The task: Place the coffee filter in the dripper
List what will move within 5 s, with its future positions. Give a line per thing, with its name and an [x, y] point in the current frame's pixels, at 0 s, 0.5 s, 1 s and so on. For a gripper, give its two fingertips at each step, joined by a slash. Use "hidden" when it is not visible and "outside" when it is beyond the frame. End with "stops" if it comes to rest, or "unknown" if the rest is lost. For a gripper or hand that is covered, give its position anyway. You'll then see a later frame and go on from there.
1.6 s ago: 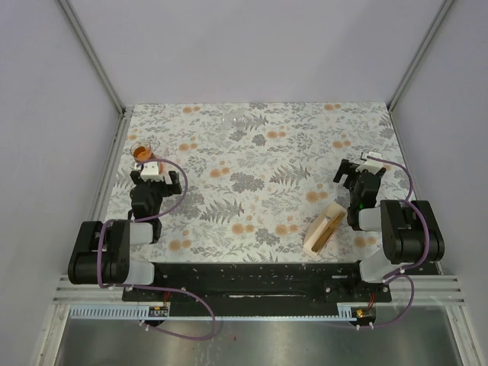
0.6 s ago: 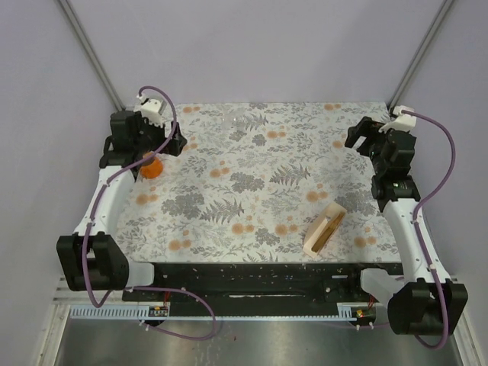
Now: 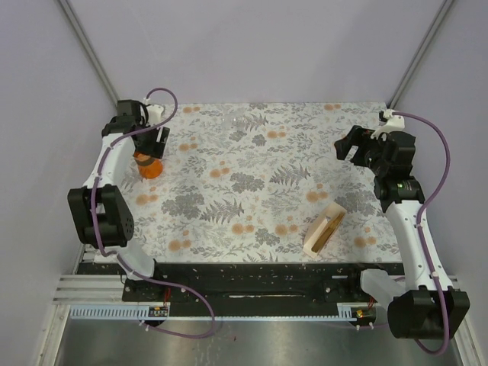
glass carafe with orange liquid: [147, 161] [152, 162] [169, 167] [204, 178] [221, 185] stops
clear dripper: [233, 121] [233, 121] [233, 121] [233, 121] [233, 121] [233, 121] [233, 121] [232, 120] [232, 116] [234, 115] [230, 140]
robot's left gripper: [142, 149]/[162, 154] [152, 152]/[154, 152] [194, 171]/[194, 171] [222, 184]/[222, 184] [224, 180]/[232, 197] [179, 133]/[201, 148] [165, 157]/[187, 166] [166, 156]/[188, 165] [165, 156]/[187, 164] [157, 144]/[180, 153] [159, 134]/[182, 150]
robot's right gripper: [336, 143]/[359, 146] [334, 144]/[357, 148] [332, 145]/[354, 149] [331, 145]/[353, 149] [327, 146]/[347, 151] [278, 109]/[293, 112] [245, 117]/[255, 121] [235, 122]/[239, 124] [236, 124]/[236, 124] [248, 131]/[248, 131] [243, 154]/[243, 154]

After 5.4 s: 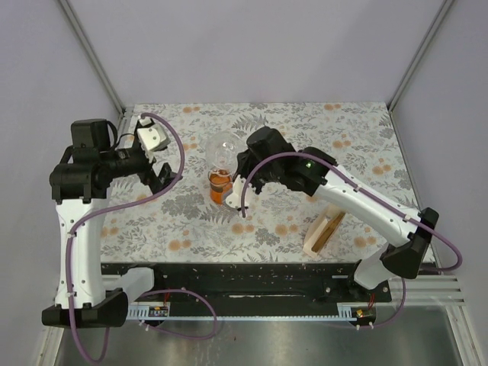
clear dripper: [223, 152] [208, 175] [208, 177] [208, 176] [211, 173] [216, 170] [218, 167] stops
robot's left gripper: [168, 147]/[183, 175] [182, 141]/[200, 164] [194, 151]/[204, 163] [204, 162]/[205, 163] [209, 155]/[210, 155] [212, 154]/[213, 154] [211, 160]/[212, 160] [211, 157]/[212, 158] [203, 153]/[216, 156] [199, 143]/[215, 148] [188, 135]/[207, 145]
robot's right gripper: [239, 157]/[239, 157] [223, 172]/[223, 172] [222, 174]/[222, 174] [223, 176]/[221, 175] [230, 176]/[223, 150] [242, 174]/[253, 145] [250, 164]/[268, 141] [250, 163]/[270, 141] [267, 151]/[292, 139] [315, 176]/[338, 177] [328, 200]/[345, 204]

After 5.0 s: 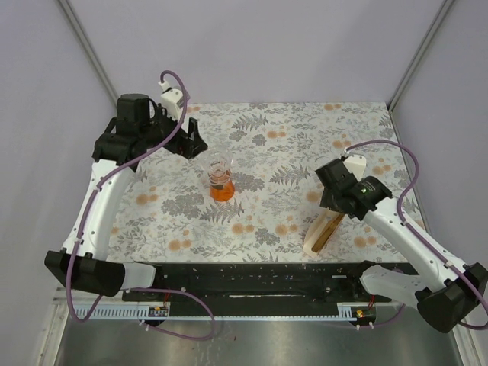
orange and cream filter box: [324, 229] [323, 229] [320, 223] [309, 211] [298, 197] [296, 194] stops
brown paper coffee filter: [327, 232] [326, 232] [319, 227] [309, 212] [298, 197] [296, 194] stops
robot's left gripper: [188, 135]/[207, 146] [190, 139]/[208, 149] [190, 139]/[209, 150] [197, 143]/[214, 156] [198, 147]/[215, 159] [200, 147]/[216, 160] [196, 145]/[214, 160] [165, 152]/[187, 164] stops
robot's right gripper: [330, 201]/[346, 205] [337, 211]/[344, 213] [332, 203]/[332, 203] [297, 174]/[297, 174] [290, 172]/[293, 170] [287, 167]/[296, 162] [299, 166]/[309, 164] [296, 183]/[299, 182] [294, 185]/[297, 184] [293, 185]/[296, 184] [295, 179]/[298, 179]

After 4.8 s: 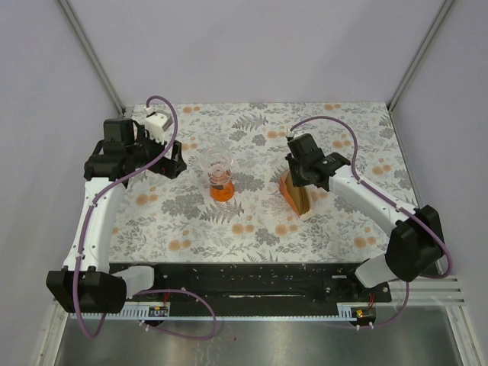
robot's left gripper: [164, 155]/[186, 166] [164, 155]/[186, 166] [165, 155]/[187, 166] [165, 155]/[187, 166] [165, 155]/[187, 166] [166, 155]/[188, 166] [168, 156]/[189, 167] [184, 154]/[202, 167] [238, 154]/[244, 168] [275, 171]/[277, 184] [283, 171]/[284, 186]
robot's right gripper: [295, 180]/[298, 180] [294, 181]/[297, 181] [294, 183]/[297, 182] [297, 180]/[300, 179] [294, 183]/[297, 182] [291, 184]/[296, 183] [293, 184]/[293, 184] [294, 187]/[294, 187] [296, 186]/[296, 186] [298, 191]/[298, 191] [297, 190]/[297, 190]

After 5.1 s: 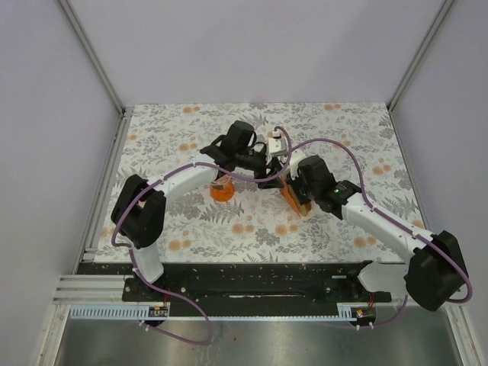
robot's left gripper: [284, 172]/[285, 186] [284, 170]/[286, 184] [282, 168]/[284, 183] [272, 162]/[277, 178] [221, 138]/[234, 161] [188, 146]/[204, 163] stops

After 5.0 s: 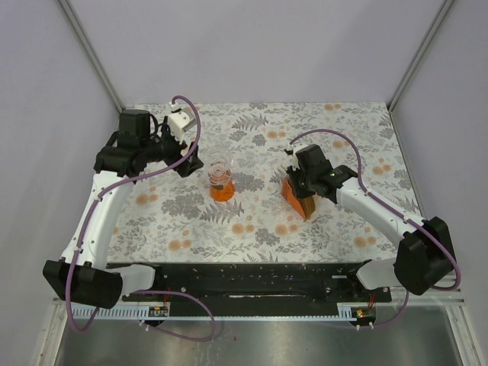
brown paper coffee filter: [300, 197] [300, 197] [300, 197] [300, 197] [299, 195] [299, 195] [301, 193] [299, 184] [277, 174] [248, 177] [242, 181]
robot's left gripper: [187, 147]/[203, 163] [188, 147]/[203, 164] [187, 147]/[203, 163] [188, 147]/[203, 164] [188, 148]/[204, 165] [191, 149]/[205, 167] [192, 150]/[206, 168] [192, 152]/[207, 172] [211, 159]/[218, 185] [224, 154]/[229, 185] [239, 177]/[239, 177]
robot's right gripper: [294, 192]/[295, 192] [295, 193]/[297, 192] [294, 194]/[298, 193] [297, 193]/[297, 193] [301, 189]/[301, 189] [302, 188]/[302, 188] [306, 185]/[306, 185] [308, 176]/[308, 176] [287, 167]/[287, 167] [262, 172]/[262, 172] [254, 176]/[254, 176]

